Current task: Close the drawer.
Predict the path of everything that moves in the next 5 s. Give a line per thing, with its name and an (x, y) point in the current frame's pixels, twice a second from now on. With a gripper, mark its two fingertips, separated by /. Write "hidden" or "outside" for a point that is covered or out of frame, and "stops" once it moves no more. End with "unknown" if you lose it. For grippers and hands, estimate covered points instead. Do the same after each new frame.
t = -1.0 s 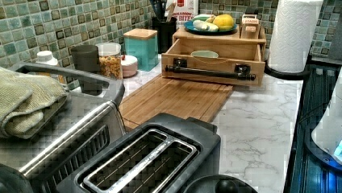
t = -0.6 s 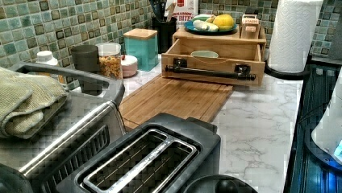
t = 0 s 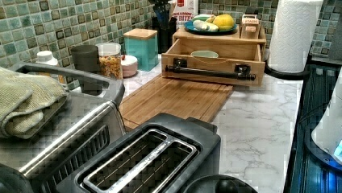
wooden drawer with black handle: (215, 61) (215, 61) (215, 61) (215, 61) (215, 61) (215, 60) (216, 59) (216, 56) (217, 53) (219, 48) (220, 46)
black robot gripper: (164, 30)/(165, 29) (167, 42)/(169, 41) (176, 65)/(178, 64) (189, 81)/(192, 80) (194, 90)/(197, 89) (201, 89)/(204, 88) (208, 87)/(210, 86) (211, 84)/(213, 83) (208, 79)/(210, 78) (208, 69)/(210, 67) (206, 66)/(209, 65)

